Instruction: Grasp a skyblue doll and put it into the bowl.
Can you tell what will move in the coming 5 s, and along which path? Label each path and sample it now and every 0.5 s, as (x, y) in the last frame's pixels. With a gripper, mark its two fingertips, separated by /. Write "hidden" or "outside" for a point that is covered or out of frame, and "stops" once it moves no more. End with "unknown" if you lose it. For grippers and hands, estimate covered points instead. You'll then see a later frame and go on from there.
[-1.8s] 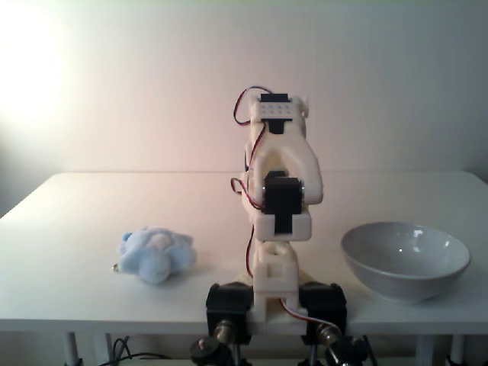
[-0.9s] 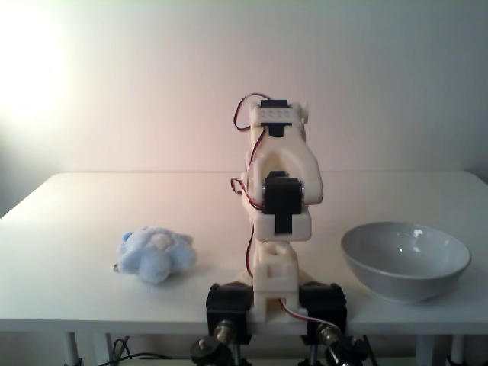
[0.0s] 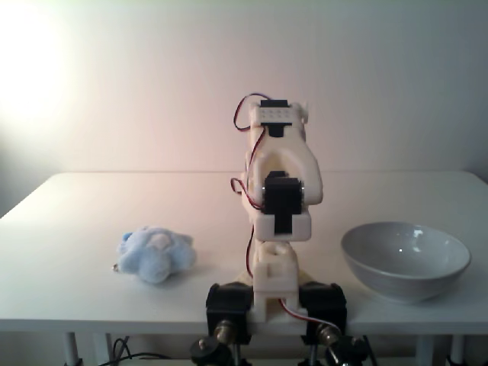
white robot gripper: (259, 200)/(264, 200) (259, 200)/(264, 200) (259, 162)/(263, 162) (258, 116)/(262, 116) (252, 93)/(257, 93) (197, 94)/(201, 94) (136, 108)/(140, 107) (115, 160)/(118, 158) (111, 214)/(114, 211) (120, 242)/(127, 236) (133, 255)/(149, 236)

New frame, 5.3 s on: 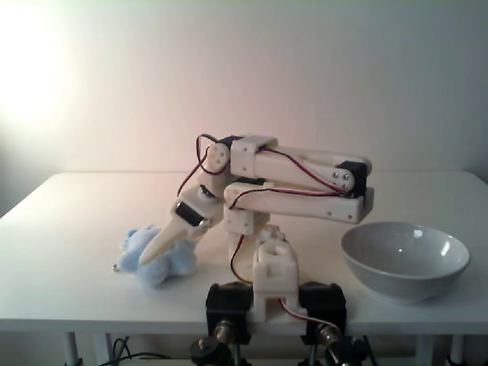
sky-blue plush doll: (156, 255) (156, 255) (156, 255) (156, 255) (156, 255) (155, 254) (153, 254) (151, 250) (146, 242) (145, 238) (150, 239)
white robot gripper: (140, 263)/(163, 236) (140, 265)/(164, 238) (140, 265)/(165, 238) (139, 263)/(164, 239) (135, 259)/(163, 240) (139, 261)/(163, 243) (143, 264)/(163, 245) (149, 261)/(164, 245) (160, 251)/(167, 242) (157, 232)/(169, 228) (132, 202)/(167, 199)

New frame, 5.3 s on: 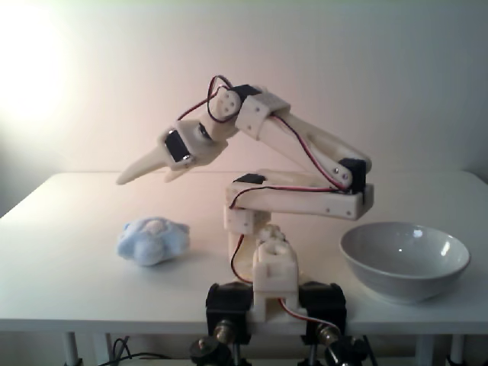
sky-blue plush doll: (152, 240) (152, 240) (152, 240) (152, 241) (152, 241) (157, 236) (166, 222) (174, 212) stops
white robot gripper: (117, 183)/(165, 181) (110, 213)/(162, 208) (117, 225)/(170, 219) (115, 232)/(179, 232) (113, 238)/(188, 246) (138, 247)/(187, 249) (169, 233)/(186, 229) (180, 183)/(197, 182) (158, 148)/(205, 154) (145, 142)/(210, 160) (130, 165)/(215, 199)

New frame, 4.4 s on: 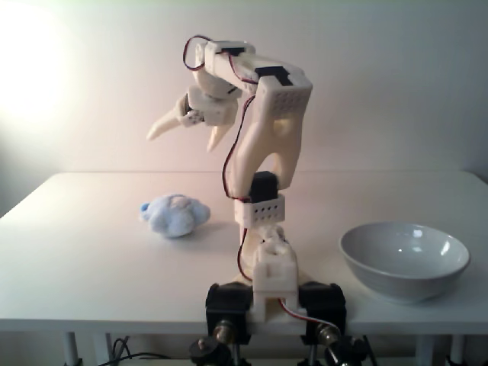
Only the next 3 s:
sky-blue plush doll: (175, 215) (175, 215) (175, 215) (172, 217) (196, 177) (220, 138) (239, 107)
white robot gripper: (148, 139)/(209, 152) (131, 156)/(215, 192) (124, 201)/(213, 225) (127, 218)/(208, 233) (164, 177)/(222, 187) (201, 135)/(235, 141) (230, 102)/(246, 104)

